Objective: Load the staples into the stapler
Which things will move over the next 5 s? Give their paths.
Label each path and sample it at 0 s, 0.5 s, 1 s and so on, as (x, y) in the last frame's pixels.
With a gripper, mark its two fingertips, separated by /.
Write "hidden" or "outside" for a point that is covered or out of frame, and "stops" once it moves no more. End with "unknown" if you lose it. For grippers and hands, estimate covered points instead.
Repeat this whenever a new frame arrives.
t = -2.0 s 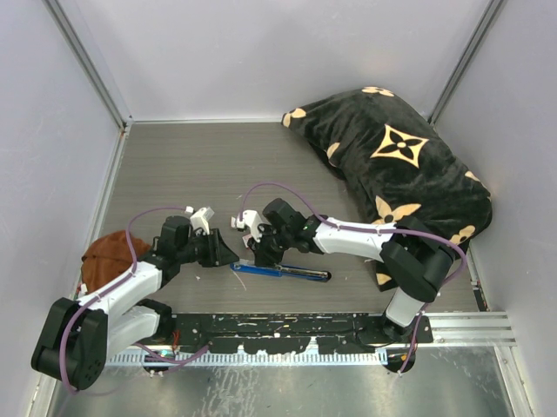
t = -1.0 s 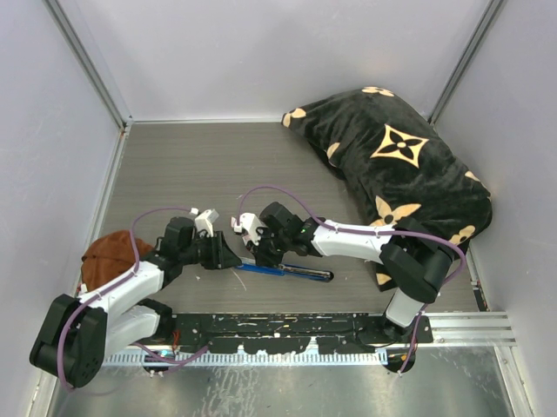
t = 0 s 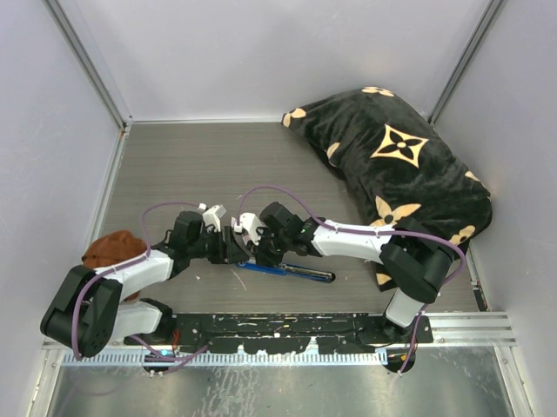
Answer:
robot's left gripper: (240, 257)/(249, 257) (239, 255)/(249, 256) (230, 244)/(242, 242) (231, 238)/(243, 234) (233, 256)/(244, 251) (237, 260)/(245, 254) stops
robot's right gripper: (258, 264)/(259, 260) (257, 262)/(258, 258) (262, 256)/(264, 252) (275, 260)/(277, 256) (277, 267)/(279, 262) (276, 265)/(278, 261) (273, 264)/(274, 260) (271, 265)/(272, 260) (272, 265)/(273, 260) (277, 266)/(278, 262) (283, 268)/(284, 264)

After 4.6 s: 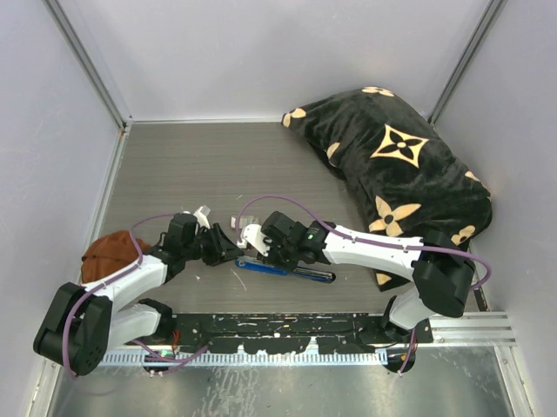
robot's left gripper: (237, 256)/(243, 252) (237, 255)/(243, 252) (237, 255)/(242, 252) (237, 255)/(242, 251) (237, 255)/(242, 251) (237, 254)/(242, 251) (237, 256)/(242, 252) (236, 256)/(241, 252) (236, 256)/(241, 252) (224, 251)/(237, 245) (210, 251)/(227, 242)
robot's right gripper: (278, 266)/(279, 262) (283, 268)/(285, 264) (284, 264)/(285, 259) (283, 266)/(285, 261) (284, 267)/(285, 263) (284, 268)/(285, 263) (281, 267)/(283, 263) (275, 264)/(277, 260) (272, 260)/(274, 256) (276, 241)/(278, 237) (254, 226)/(257, 223)

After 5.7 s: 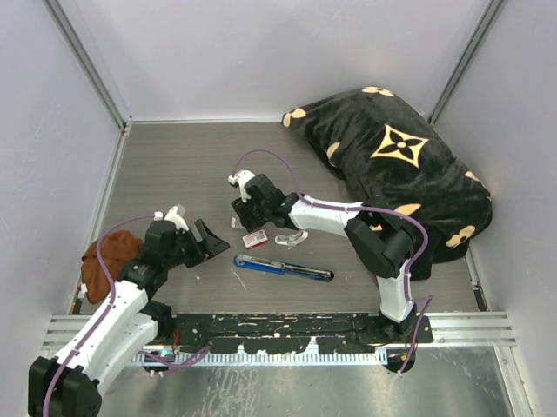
robot's left gripper: (211, 253)/(228, 244) (214, 253)/(229, 246) (221, 262)/(234, 257) (228, 254)/(239, 250) (233, 249)/(243, 245) (239, 248)/(248, 246) (241, 259)/(250, 259) (242, 241)/(254, 241) (243, 245)/(254, 247) (242, 256)/(254, 258) (242, 270)/(254, 274)
robot's right gripper: (242, 224)/(253, 215) (259, 220)/(272, 211) (275, 259)/(287, 258) (275, 265)/(286, 265) (276, 265)/(283, 265) (275, 264)/(284, 264) (278, 258)/(289, 258) (283, 248)/(304, 245) (282, 246)/(306, 241) stops

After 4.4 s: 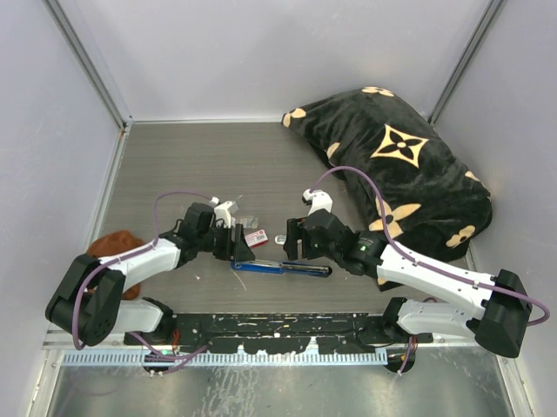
robot's left gripper: (243, 255)/(254, 257) (243, 269)/(254, 273) (241, 281)/(251, 286) (240, 287)/(247, 291) (251, 291)/(255, 295) (254, 291)/(258, 294) stops
robot's right gripper: (285, 247)/(309, 241) (285, 248)/(309, 242) (285, 251)/(308, 246) (285, 254)/(306, 250) (279, 268)/(294, 264) (281, 264)/(293, 259) (281, 266)/(290, 260) stops

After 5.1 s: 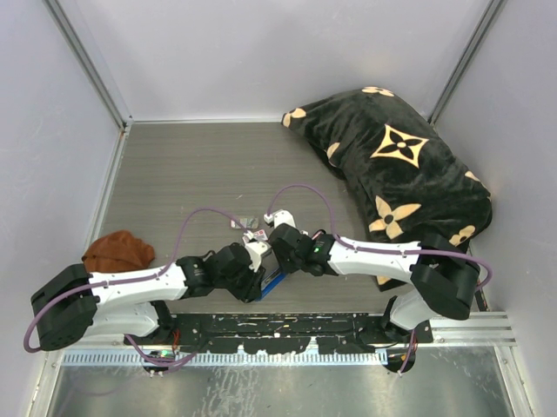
robot's right gripper: (281, 263)/(287, 260) (273, 265)/(279, 261) (270, 273)/(276, 269) (267, 276)/(273, 272) (263, 282)/(269, 278) stops

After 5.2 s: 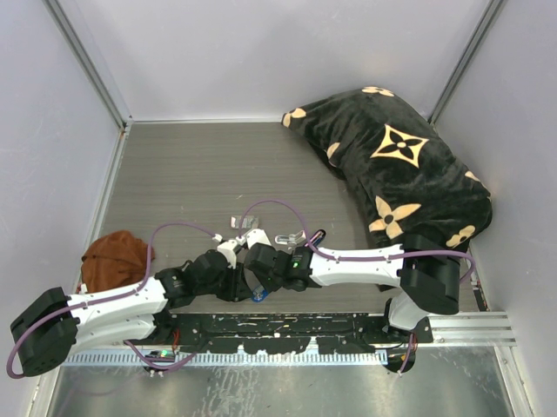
robot's left gripper: (246, 291)/(252, 293) (246, 291)/(252, 293) (246, 291)/(252, 293) (246, 291)/(252, 293) (246, 291)/(252, 293) (247, 291)/(252, 293) (247, 290)/(254, 293) (250, 281)/(261, 291) (255, 282)/(264, 294) (261, 285)/(265, 290) (261, 284)/(264, 288)
robot's right gripper: (264, 282)/(270, 277) (265, 283)/(270, 278) (265, 279)/(270, 275) (263, 278)/(269, 274) (265, 281)/(270, 276) (265, 281)/(270, 276) (265, 276)/(270, 272) (282, 262)/(288, 258) stops

